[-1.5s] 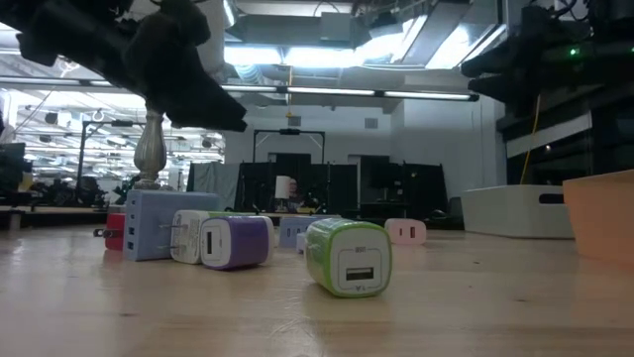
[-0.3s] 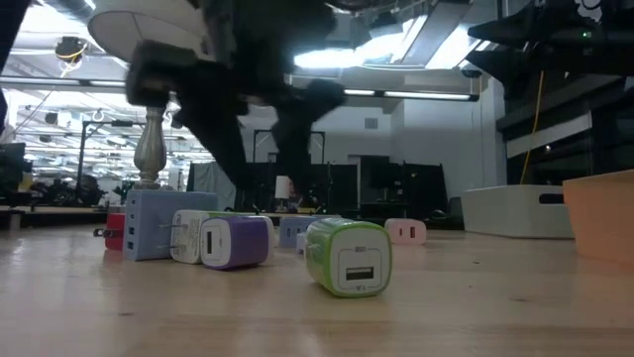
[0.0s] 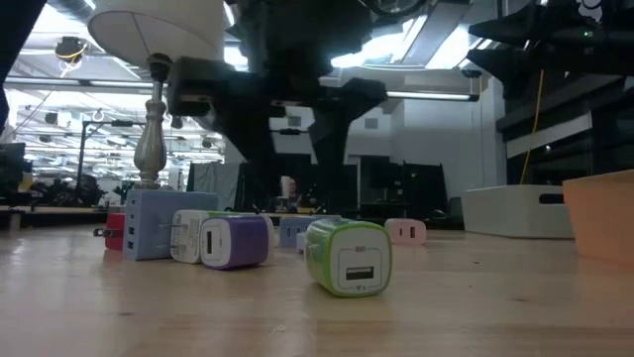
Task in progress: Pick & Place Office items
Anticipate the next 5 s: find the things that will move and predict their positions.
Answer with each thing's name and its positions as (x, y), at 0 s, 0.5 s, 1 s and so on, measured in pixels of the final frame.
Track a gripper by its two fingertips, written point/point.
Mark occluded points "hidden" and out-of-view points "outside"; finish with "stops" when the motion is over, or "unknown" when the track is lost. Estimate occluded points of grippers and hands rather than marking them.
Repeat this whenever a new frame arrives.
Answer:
small white charger: (313, 243) hidden hidden hidden hidden (402, 58) (409, 57) (415, 98) (425, 70) (429, 64) (430, 61)
robot's left gripper: (331, 194)/(279, 200) (349, 199)/(301, 204) (342, 250)/(297, 257) (343, 251)/(314, 256) (397, 194)/(379, 198) (388, 70)/(386, 71) (398, 76)/(401, 80) (407, 97)/(409, 111) (415, 62)/(418, 77) (417, 63)/(420, 77) (420, 60)/(422, 74)
robot's right gripper: (470, 28)/(464, 51) (470, 26)/(465, 49) (471, 25)/(465, 48) (471, 25)/(465, 48) (474, 16)/(467, 37) (478, 10)/(469, 31) (476, 12)/(469, 34) (457, 42)/(458, 65) (433, 45)/(435, 67) (433, 49)/(433, 62) (433, 50)/(433, 56)

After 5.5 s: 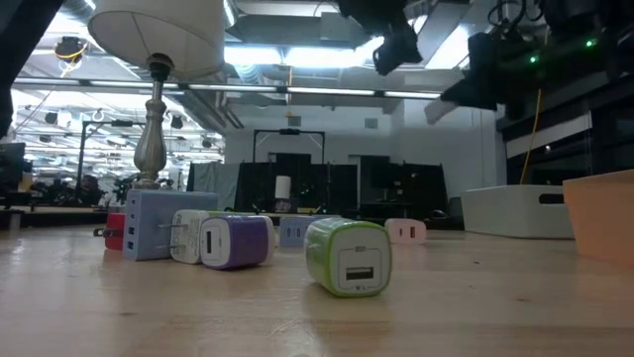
small white charger: (442, 108) (493, 150) hidden hidden hidden hidden hidden hidden hidden hidden hidden
robot's left gripper: (413, 33)/(422, 58) (411, 73)/(423, 90) (405, 88)/(418, 105) (381, 125)/(387, 143) (361, 117)/(379, 119) (248, 143)/(263, 145) (252, 162)/(249, 170) (215, 182)/(198, 185) (217, 164)/(224, 133) (197, 203)/(213, 183) (174, 227)/(190, 230)
robot's right gripper: (443, 97)/(446, 99) (485, 140)/(490, 140) (487, 149)/(502, 149) (468, 140)/(487, 143) (450, 122)/(466, 129) (445, 113)/(458, 123) (444, 112)/(457, 123) (443, 112)/(456, 123) (443, 112)/(456, 123) (438, 99)/(449, 112) (436, 97)/(446, 111)

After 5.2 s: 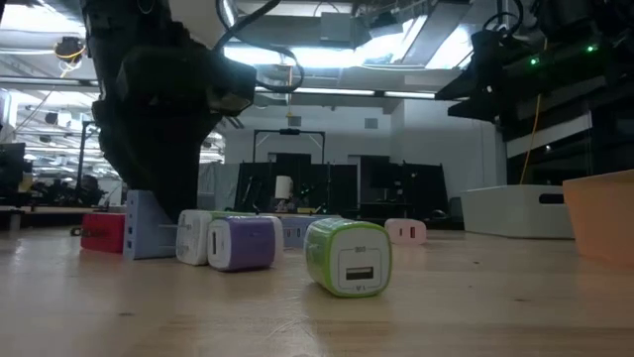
large blue multiport charger: (171, 225) (181, 223) (311, 92) (468, 36) (591, 31) (621, 65) (626, 77) hidden hidden hidden hidden
robot's left gripper: (170, 227)/(187, 229) (187, 224)/(191, 226) (315, 96)/(320, 87) (471, 41)/(478, 27) (604, 20)/(619, 4) outside outside outside (541, 128)/(567, 127) (412, 5)/outside (284, 27)/outside
robot's right gripper: (436, 96)/(445, 111) (436, 96)/(445, 111) (432, 69)/(438, 85) (432, 68)/(438, 84) (432, 68)/(438, 85) (432, 69)/(438, 86) (432, 69)/(438, 86) (432, 67)/(437, 84) (432, 64)/(435, 80) stops

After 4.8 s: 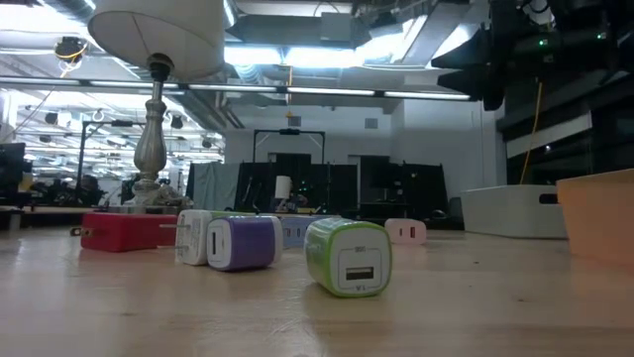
red charger: (128, 232) (128, 232) (128, 232) (128, 232) (125, 232) (110, 231) (97, 233) (97, 232) (179, 169) (262, 106) (431, 70)
robot's left gripper: outside (219, 106)/(230, 85) (157, 171)/(174, 160) (140, 207)/(165, 198) (147, 214)/(175, 206) (124, 236)/(150, 238) (112, 244)/(136, 246) (87, 246)/(103, 251) (96, 245)/(102, 251) (277, 126)/(287, 111) (435, 73)/(449, 49)

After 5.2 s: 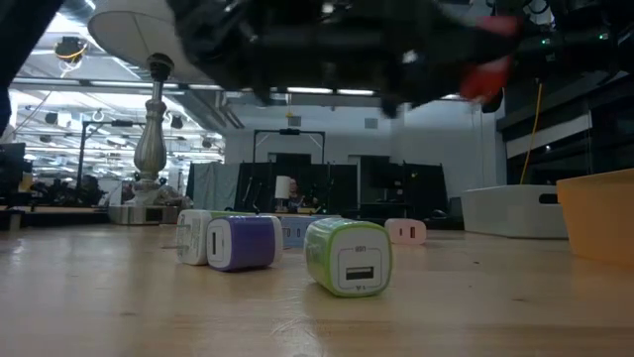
red charger: (487, 59) (576, 37) (609, 44) hidden hidden hidden hidden hidden hidden hidden hidden
robot's left gripper: (493, 69)/(511, 44) (585, 30)/outside outside outside outside outside outside (171, 126)/(194, 114) (148, 139)/(147, 113) (159, 55)/(106, 7) outside
robot's right gripper: (432, 60)/(433, 79) (433, 59)/(433, 78) (433, 59)/(433, 78) (433, 59)/(433, 78) (433, 59)/(433, 78) (434, 41)/(432, 60) outside/(430, 20) (352, 72)/(364, 86) (344, 70)/(363, 78) (354, 124)/(379, 131) (339, 144)/(366, 152)

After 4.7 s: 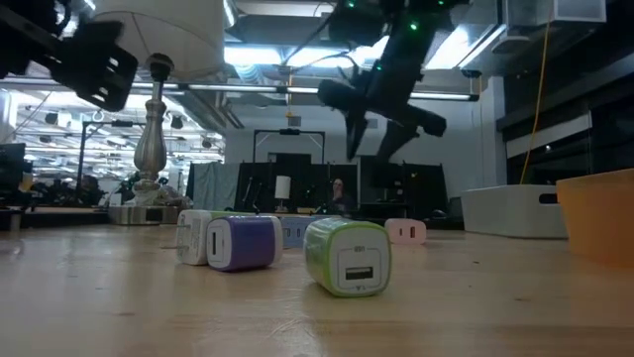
pink charger: (405, 231) (405, 231) (405, 231) (405, 231) (405, 231) (405, 231) (405, 231) (405, 231) (402, 231) (412, 187) (423, 144)
robot's left gripper: (117, 28)/outside outside outside outside outside outside outside outside outside outside outside
robot's right gripper: (349, 158)/(375, 164) (328, 128)/(356, 139) (311, 109)/(340, 126) (358, 130)/(400, 141) (367, 181)/(413, 183) (374, 197)/(418, 196) (388, 220)/(430, 217) (384, 241)/(426, 242) (384, 241)/(415, 242) (358, 191)/(388, 196) (465, 136)/(504, 141)

